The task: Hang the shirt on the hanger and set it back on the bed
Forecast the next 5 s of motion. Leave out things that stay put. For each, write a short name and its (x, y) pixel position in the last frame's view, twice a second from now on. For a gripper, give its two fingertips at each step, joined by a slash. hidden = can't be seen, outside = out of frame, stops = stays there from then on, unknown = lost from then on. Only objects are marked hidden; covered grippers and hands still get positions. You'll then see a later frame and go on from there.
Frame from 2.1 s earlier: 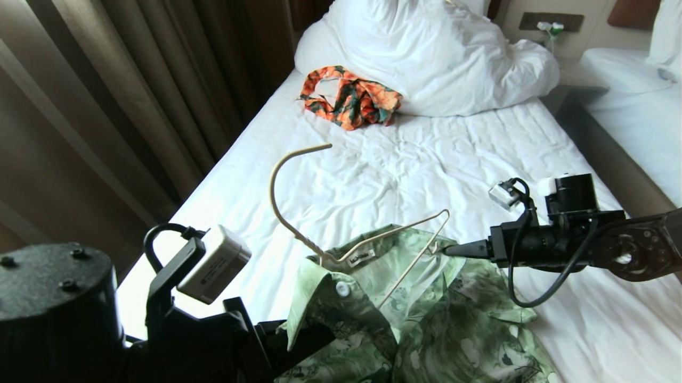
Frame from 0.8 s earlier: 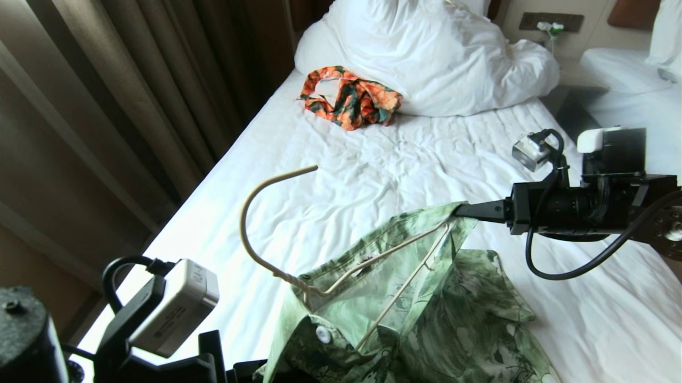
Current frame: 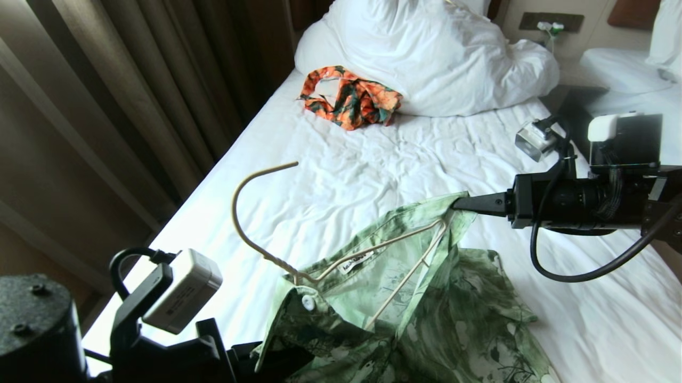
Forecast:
green patterned shirt: (413, 304) (401, 304) (413, 297) (436, 283) (463, 263) (481, 248) (486, 240) (483, 242) (473, 253) (466, 263) (464, 273)
beige wire hanger: (330, 279) (309, 287) (336, 269) (380, 237) (414, 208) (428, 182) (424, 154) (424, 138) (427, 138) (442, 149) (458, 168)
robot's left gripper: (310, 343)/(313, 346) (296, 353)/(298, 357) (314, 343)/(317, 346) (372, 297)/(375, 300) (416, 275)/(420, 277) (427, 247)/(431, 249) (419, 210)/(424, 211) (413, 213)/(417, 215) (410, 213)/(414, 215) (432, 219)/(436, 221) (445, 234)/(449, 236)
robot's right gripper: (452, 205)/(452, 205) (456, 201)/(456, 202) (457, 188)/(457, 188) (478, 159)/(479, 160) (504, 126)/(504, 127) (534, 109)/(533, 109) (530, 106)/(529, 106) (512, 138)/(506, 142) (546, 128)/(517, 157) (642, 73)/(609, 112) (558, 137)/(558, 137)

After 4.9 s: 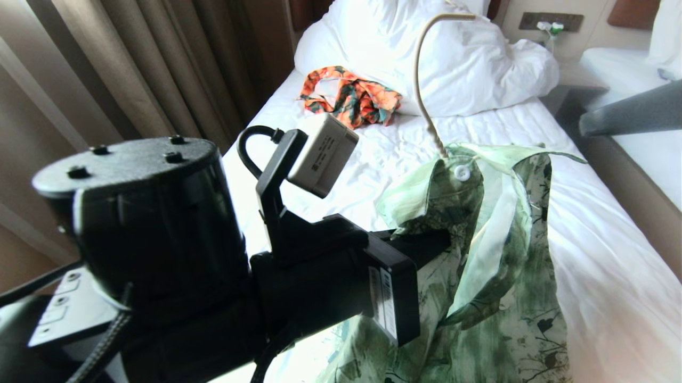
green patterned shirt: (464, 272) (464, 274) (464, 274) (467, 274) (496, 268) (489, 282) (466, 290) (445, 293) (436, 289) (433, 282) (435, 270)
beige wire hanger: (457, 168) (463, 171) (469, 168) (457, 168) (453, 176) (460, 183) (454, 178) (437, 170) (432, 162) (436, 144) (451, 115)
robot's left gripper: (444, 232)/(449, 234) (448, 236)/(452, 238) (453, 234)/(458, 236) (449, 232)/(454, 235) (442, 225)/(447, 228) (415, 217)/(467, 244) (345, 201)/(408, 233) (295, 183)/(351, 203) (256, 183)/(300, 197) (203, 216)/(204, 216) (115, 256)/(116, 256)
robot's right gripper: (582, 125)/(581, 125) (495, 148)/(515, 134) (404, 143)/(452, 116) (352, 139)/(374, 127) (355, 139)/(362, 136) (361, 135)/(366, 132) (363, 132)/(368, 129) (355, 124)/(360, 122) (356, 121)/(361, 119) (361, 91)/(366, 90) (385, 59)/(390, 58)

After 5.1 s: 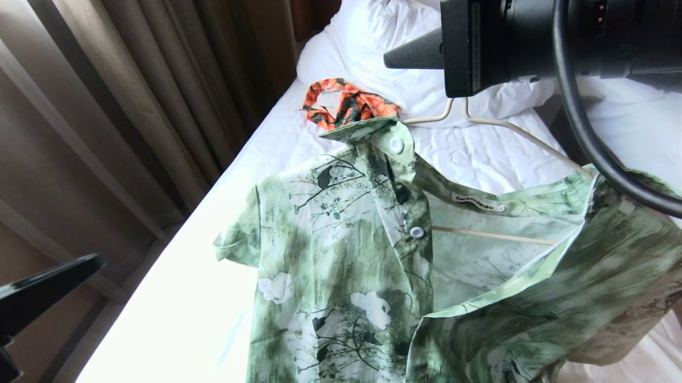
green patterned shirt: (435, 268) (432, 253) (429, 238) (428, 229) (436, 239) (434, 234) (423, 237) (421, 248) stops
beige wire hanger: (453, 111) (461, 96) (468, 82) (477, 74) (488, 85) (488, 80) (476, 83) (469, 97) (465, 102) stops
robot's left gripper: (103, 261)/(104, 262) (41, 308)/(41, 309) (27, 328)/(28, 329) (23, 327)/(24, 328) (21, 330)/(22, 331) (46, 339)/(46, 339) (65, 334)/(66, 335) (143, 241)/(166, 248) (207, 207)/(242, 215) (232, 220)/(271, 229) (253, 221)/(273, 226)
robot's right gripper: (387, 57)/(391, 56) (395, 15)/(400, 14) outside (415, 4)/(419, 3) (426, 30)/(430, 29) (432, 16)/(435, 15) (417, 30)/(420, 29) (407, 53)/(410, 51) (398, 59)/(401, 57) stops

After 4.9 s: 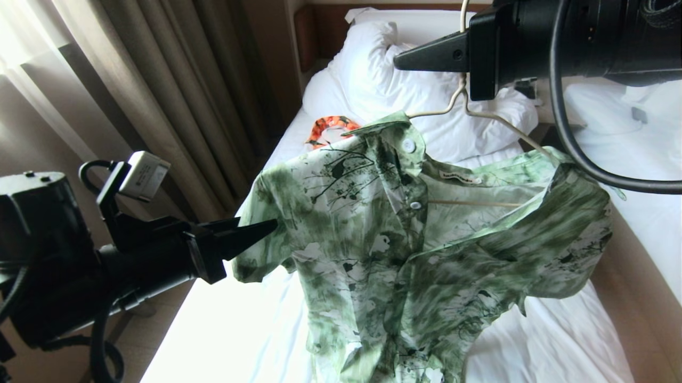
green patterned shirt: (418, 251) (415, 249) (411, 251) (420, 246) (430, 240) (437, 235) (440, 229) (442, 223) (440, 223) (438, 225) (430, 250)
beige wire hanger: (460, 103) (465, 101) (471, 95) (486, 84) (501, 74) (515, 64) (523, 53) (528, 45) (524, 45) (517, 48) (469, 101)
robot's left gripper: (252, 220)/(275, 226) (250, 227)/(251, 227) (242, 247)/(242, 247) (223, 247)/(236, 249) (163, 275)/(179, 277) (68, 343)/(69, 343) (32, 367)/(33, 367) (31, 373)/(32, 373) (47, 381)/(48, 381) outside (77, 355)/(78, 355)
robot's right gripper: (396, 59)/(399, 58) (400, 55)/(403, 53) (408, 44)/(410, 43) (409, 45)/(412, 43) (416, 38)/(419, 37) outside outside outside outside outside (405, 52)/(408, 51)

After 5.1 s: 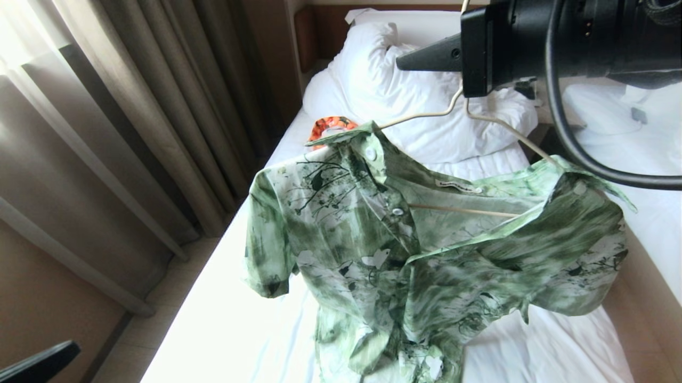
green patterned shirt: (428, 253) (409, 266) (396, 268) (389, 272) (380, 274) (369, 278) (366, 279) (370, 274) stops
beige wire hanger: (462, 109) (420, 143) (396, 155) (378, 161) (363, 165) (343, 170) (337, 173) (345, 162) (354, 151) (356, 150) (346, 159)
robot's left gripper: (83, 343)/(84, 344) (160, 241)/(161, 241) (232, 206)/(246, 192) (249, 202)/(270, 167) (247, 200)/(268, 159) (248, 202)/(271, 158) (252, 195)/(264, 174) (254, 183)/(255, 182) (219, 184)/(219, 183) (185, 190)/(185, 189) (222, 198)/(232, 181)
robot's right gripper: (398, 60)/(402, 59) (365, 105)/(368, 104) (344, 116)/(348, 114) (325, 127)/(329, 125) (310, 122)/(314, 120) (292, 130)/(296, 128) (277, 136)/(281, 134) (277, 126)/(281, 124) (299, 110)/(303, 108) (305, 109)/(309, 107) (297, 114)/(301, 112)

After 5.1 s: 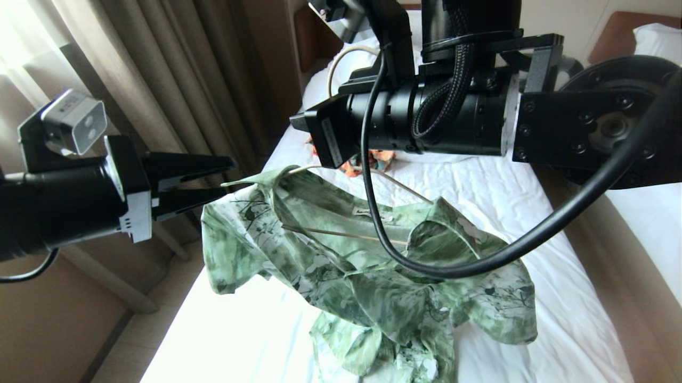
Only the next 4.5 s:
green patterned shirt: (371, 272) (364, 276) (361, 277) (360, 277) (358, 279) (360, 279) (358, 276) (352, 271) (334, 263) (318, 260)
beige wire hanger: (343, 162) (331, 166) (325, 168) (320, 169) (319, 171) (318, 170) (318, 166) (323, 156) (329, 151) (339, 152)
robot's left gripper: (224, 192)/(237, 169) (225, 190)/(245, 153) (228, 196)/(247, 149) (237, 200)/(259, 150) (241, 195)/(262, 145) (245, 191)/(263, 151) (251, 174)/(251, 173) (228, 172)/(229, 171) (178, 175)/(178, 174) (135, 191)/(136, 190)
robot's right gripper: (292, 119)/(296, 117) (279, 127)/(283, 125) (274, 125)/(278, 122) (268, 124)/(273, 122) (269, 127)/(273, 125) (267, 127)/(271, 124) (263, 122)/(267, 120) (269, 110)/(273, 108) (273, 106)/(278, 104) (291, 106)/(295, 104)

